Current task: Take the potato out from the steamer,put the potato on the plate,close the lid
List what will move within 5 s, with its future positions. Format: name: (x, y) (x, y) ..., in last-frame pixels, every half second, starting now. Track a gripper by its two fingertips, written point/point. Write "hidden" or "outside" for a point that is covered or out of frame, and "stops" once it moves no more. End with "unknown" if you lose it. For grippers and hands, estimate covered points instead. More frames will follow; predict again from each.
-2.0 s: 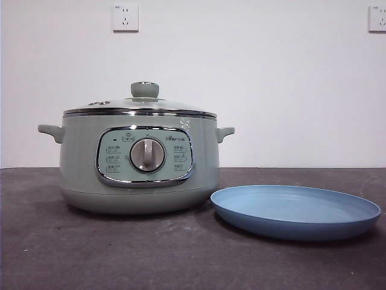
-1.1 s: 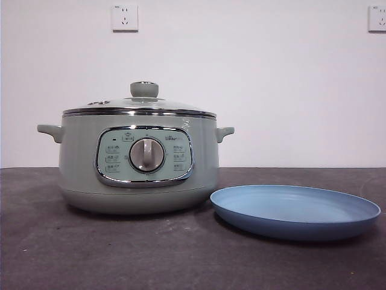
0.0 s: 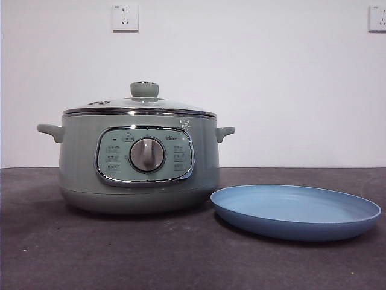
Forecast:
glass lid with knob: (141, 104) (141, 104) (141, 104) (141, 104) (141, 104) (141, 104) (141, 104) (134, 91) (89, 30) hidden hidden
left gripper: outside outside outside (62, 16)/(96, 0) (95, 51)/(130, 28) (121, 84)/(157, 72) (135, 99)/(165, 93) (129, 81)/(152, 75) outside outside outside
right gripper: outside outside outside outside outside outside outside outside (247, 0)/(279, 45) (180, 39)/(220, 70) (126, 108)/(168, 116)

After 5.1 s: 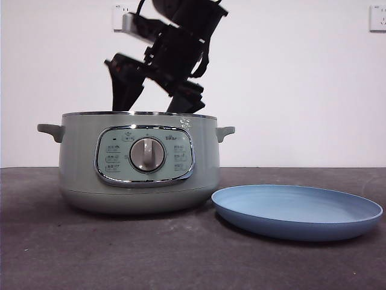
glass lid with knob: hidden hidden hidden hidden hidden hidden (53, 1) (87, 17) (130, 77) (135, 100) (138, 103)
orange-brown potato: hidden hidden hidden (183, 100) (277, 43) (296, 187) (310, 196) stops
left gripper: outside outside outside outside outside outside outside outside (124, 62)/(149, 57) (132, 90)/(155, 86) (136, 96)/(158, 93)
right gripper: (117, 123)/(159, 126) (126, 149)/(163, 147) (140, 141)/(169, 136) (157, 98)/(191, 89) (247, 45)/(286, 34) (264, 184)/(299, 177) (270, 192)/(314, 190) (261, 101)/(315, 112) outside outside outside

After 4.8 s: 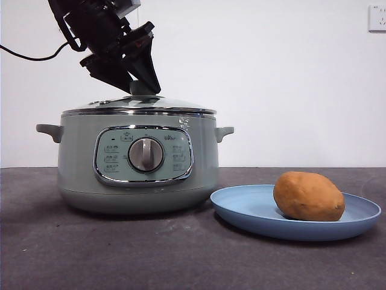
left gripper: (136, 95)/(159, 92) (135, 96)/(157, 93) (115, 62)/(151, 49) (45, 0)/(81, 0) outside outside outside outside outside outside outside

